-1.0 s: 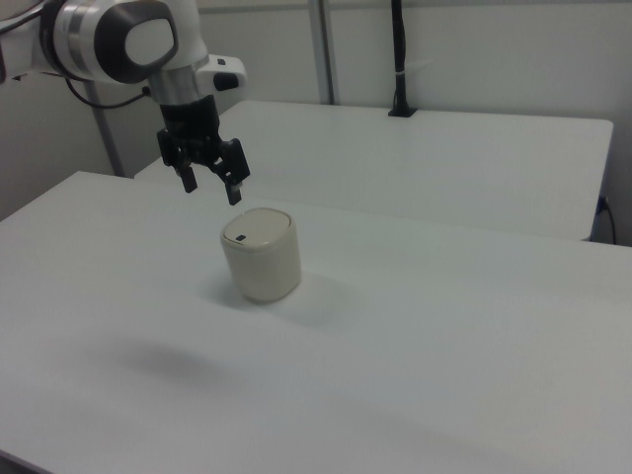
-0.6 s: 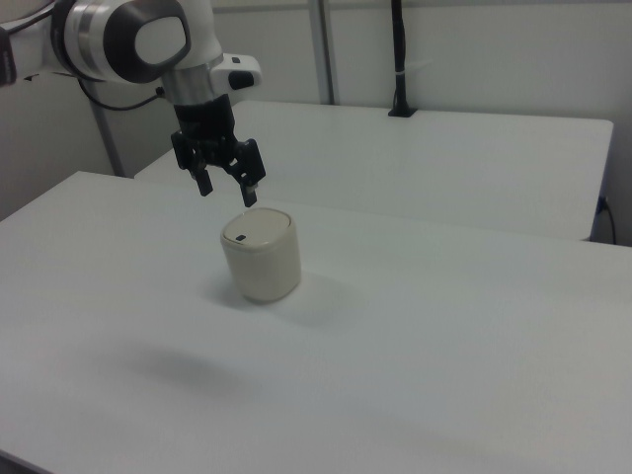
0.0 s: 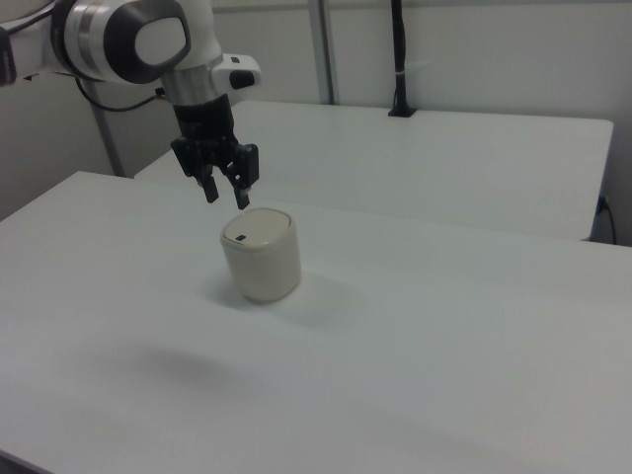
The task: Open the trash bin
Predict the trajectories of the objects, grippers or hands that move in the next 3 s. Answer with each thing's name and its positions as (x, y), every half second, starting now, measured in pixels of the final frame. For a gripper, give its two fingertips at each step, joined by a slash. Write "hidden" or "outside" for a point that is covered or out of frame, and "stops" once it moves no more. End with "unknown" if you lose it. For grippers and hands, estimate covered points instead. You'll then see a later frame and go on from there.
gripper: (246, 205)/(216, 199) (249, 193)/(248, 193) (251, 195)/(251, 195) (251, 207)/(251, 207) (245, 230)/(245, 230) (243, 229)/(242, 229) (235, 217)/(223, 214)

